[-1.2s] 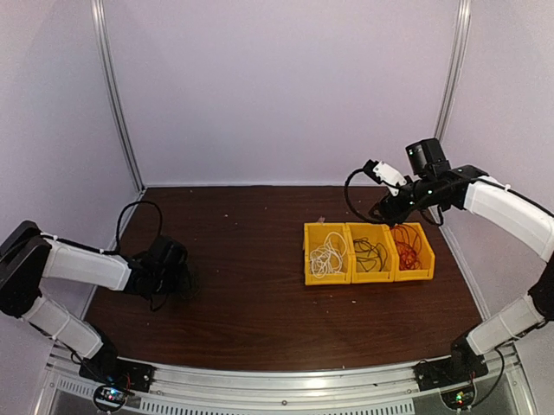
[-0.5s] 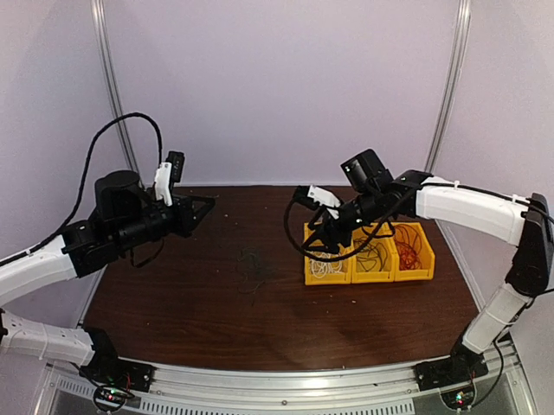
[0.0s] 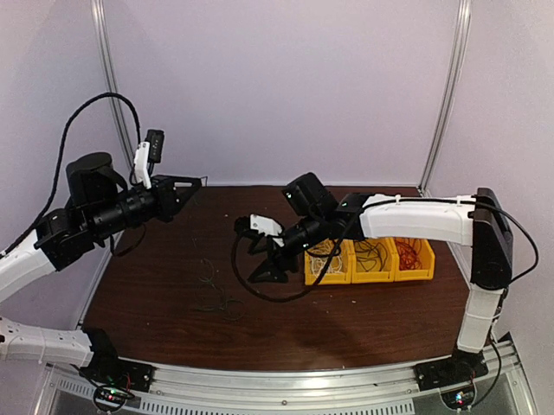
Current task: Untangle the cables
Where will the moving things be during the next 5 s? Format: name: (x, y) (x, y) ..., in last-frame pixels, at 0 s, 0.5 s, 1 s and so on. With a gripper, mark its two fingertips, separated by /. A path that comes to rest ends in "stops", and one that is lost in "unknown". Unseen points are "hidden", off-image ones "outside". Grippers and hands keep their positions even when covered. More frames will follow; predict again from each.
thin dark green cable: (210, 278) (193, 201) (180, 182) (168, 168) (159, 163) (182, 188) (203, 201) (197, 161) (182, 163) (174, 168) (192, 188)
thin black cable: (224, 305) (228, 303) (231, 305) (233, 308) (241, 299) (264, 261) (252, 295) (251, 295) (247, 296) (245, 295) (257, 243)
robot's left gripper: (199, 183)/(199, 183) (177, 127)/(177, 127) (148, 51)/(148, 51) (147, 49)/(147, 49) (128, 53)/(128, 53) (160, 107)/(160, 107) (200, 115)/(200, 115) (173, 55)/(173, 55) (161, 62)/(161, 62) (163, 75)/(163, 75) (187, 99)/(187, 99)
robot's right gripper: (249, 281)/(249, 254) (229, 316)/(228, 289) (213, 323)/(210, 296) (210, 317)/(210, 303) (234, 306)/(234, 306) (289, 202)/(289, 202) (314, 212)/(323, 189) (259, 258)/(266, 242) (253, 285)/(260, 269) (246, 277)/(247, 273) (268, 219)/(268, 219)

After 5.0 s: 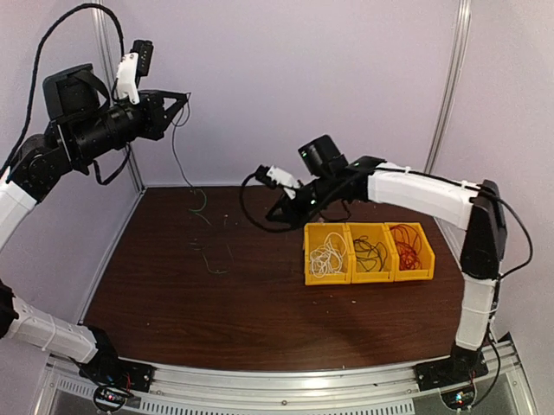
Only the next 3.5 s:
thin dark green cable: (192, 188) (302, 199) (359, 228) (365, 243) (367, 247) (369, 251) stops
thin black cable: (257, 242) (330, 195) (369, 220) (372, 242) (372, 247) (371, 251) stops
robot's left gripper: (187, 99)/(187, 99) (292, 134)/(292, 134) (378, 168)/(378, 168) (379, 177)/(379, 177) (364, 215)/(364, 215) (363, 217)/(363, 217) (362, 230)/(376, 231) (354, 182)/(373, 187)
robot's right gripper: (268, 219)/(268, 219) (341, 161)/(341, 161) (385, 170)/(385, 170) (387, 200)/(387, 200) (371, 230)/(371, 230) (375, 225)/(386, 220) (389, 211)/(403, 205) (388, 201)/(412, 191)

